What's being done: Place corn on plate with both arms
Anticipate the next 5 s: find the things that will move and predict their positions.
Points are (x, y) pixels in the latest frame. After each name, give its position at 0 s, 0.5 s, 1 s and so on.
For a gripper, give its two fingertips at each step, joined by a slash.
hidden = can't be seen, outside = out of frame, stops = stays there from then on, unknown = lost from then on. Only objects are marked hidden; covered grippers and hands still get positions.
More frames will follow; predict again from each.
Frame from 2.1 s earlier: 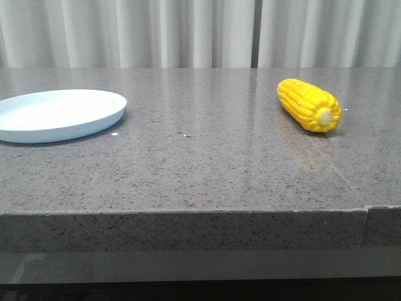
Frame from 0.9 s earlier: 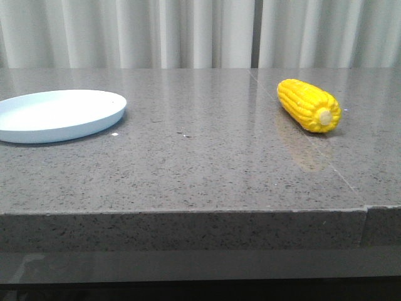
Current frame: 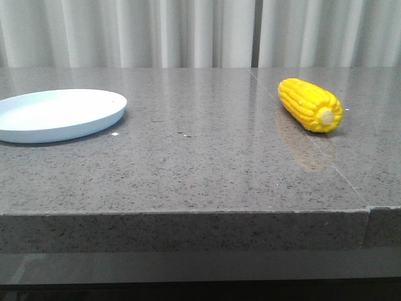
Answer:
light blue plate: (55, 115) (55, 115) (55, 115) (55, 115) (55, 115) (55, 115) (58, 115) (64, 112) (89, 98) (160, 88) (169, 116)
robot's left gripper: outside outside outside outside outside outside/(5, 96) outside/(3, 106) outside/(3, 111) (20, 60)/(21, 59) (107, 76)/(108, 76) (91, 71)/(118, 63)

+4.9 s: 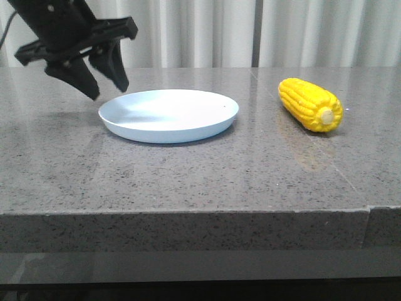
yellow corn cob: (310, 105) (310, 105) (310, 105) (310, 105) (310, 105) (310, 105) (309, 105) (306, 105) (289, 57) (202, 56) (174, 97)
robot's left gripper: (100, 88)/(121, 82) outside outside outside outside outside stops
robot's right gripper: outside outside outside outside outside outside (288, 64)/(331, 74) (278, 94)/(309, 101) (272, 57)/(298, 67) (178, 26)/(205, 41) (154, 90)/(180, 103)

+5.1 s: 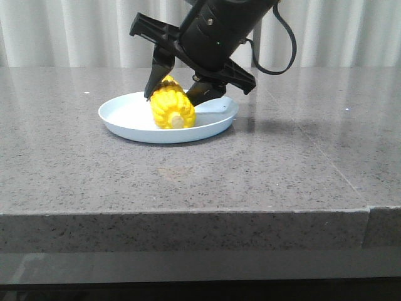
robot's right gripper: (152, 89)/(181, 103) (177, 33)/(216, 57) (268, 7)/(279, 12) outside outside outside outside stops

